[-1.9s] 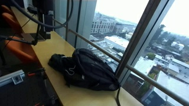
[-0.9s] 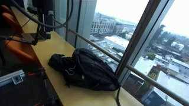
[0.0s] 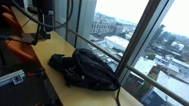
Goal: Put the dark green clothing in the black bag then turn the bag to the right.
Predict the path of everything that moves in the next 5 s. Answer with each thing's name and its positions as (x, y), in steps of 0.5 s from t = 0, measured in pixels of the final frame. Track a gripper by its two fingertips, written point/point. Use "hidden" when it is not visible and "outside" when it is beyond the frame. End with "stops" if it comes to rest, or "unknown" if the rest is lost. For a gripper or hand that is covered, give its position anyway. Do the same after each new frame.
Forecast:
dark green clothing: (61, 63) (61, 63) (61, 63) (61, 63) (61, 63) (61, 63) (61, 63) (61, 63) (63, 63) (68, 63) (73, 63)
gripper: (48, 39)/(44, 32) (48, 39)/(44, 32) (48, 39)/(44, 32) (46, 31)/(42, 26) (59, 34)/(53, 31) (64, 53)/(61, 48) (67, 63)/(65, 57) (65, 65)/(64, 61) (69, 63)/(69, 62) (82, 57)/(82, 57) (88, 58)/(87, 58)

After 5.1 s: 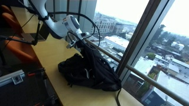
dark green clothing: (74, 64) (78, 69) (78, 71) (76, 72) (76, 72) (76, 72) (76, 72) (76, 73) (76, 73) (78, 72) (81, 71)
black backpack: (92, 71) (95, 72) (95, 73) (94, 74) stops
gripper: (90, 61)/(89, 61) (97, 70)/(97, 70) (98, 69)/(97, 69) (82, 56)/(79, 55) (59, 53)/(57, 51) (55, 61)/(52, 57) (60, 69)/(55, 65) (66, 69)/(62, 67) (67, 71)/(65, 70) (75, 64)/(75, 64) (83, 67)/(82, 67)

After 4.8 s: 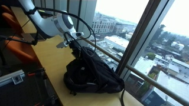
dark green clothing: (80, 70) (82, 74) (85, 75) (86, 75) (84, 75) stops
gripper: (82, 63)/(82, 63) (84, 73)/(83, 73) (92, 74)/(92, 74) (91, 73)/(90, 73) (79, 67)/(75, 67) (65, 71)/(58, 68) (67, 71)/(58, 69) (71, 74)/(62, 71) (69, 74)/(59, 70) (64, 77)/(55, 73) (66, 79)/(56, 75)

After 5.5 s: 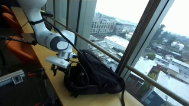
dark green clothing: (84, 75) (83, 75) (83, 75) (83, 75) (84, 74) (85, 72) hidden hidden hidden hidden hidden
black backpack: (93, 76) (93, 76) (93, 75) (92, 75) (93, 74) (93, 71) (93, 64) (83, 60) (72, 55) (66, 52) (62, 50)
gripper: (66, 80)/(55, 76) (65, 81)/(55, 77) (66, 85)/(57, 82) (65, 84)/(62, 83) (65, 78)/(65, 78) (68, 63)/(67, 63) (74, 45)/(73, 45) (73, 25)/(72, 25) (65, 17)/(64, 17) (61, 15)/(60, 15) outside

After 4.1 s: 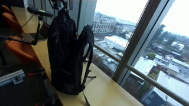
black backpack: (69, 54) (65, 52) (60, 50) (62, 48) (74, 44) (84, 42) (78, 41) (75, 42) (79, 47) (84, 62) (84, 69)
gripper: (63, 17)/(63, 17) (60, 12)/(59, 12) outside (64, 13)/(63, 13) (76, 11)/(75, 11) (83, 2)/(82, 2) (77, 4)/(77, 4) (77, 11)/(76, 11) (84, 18)/(83, 17) (91, 34)/(91, 33) (94, 47)/(93, 46)

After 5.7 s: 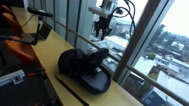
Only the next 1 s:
gripper: (102, 40)/(97, 37) (102, 18)/(92, 14) (94, 17)/(84, 13)

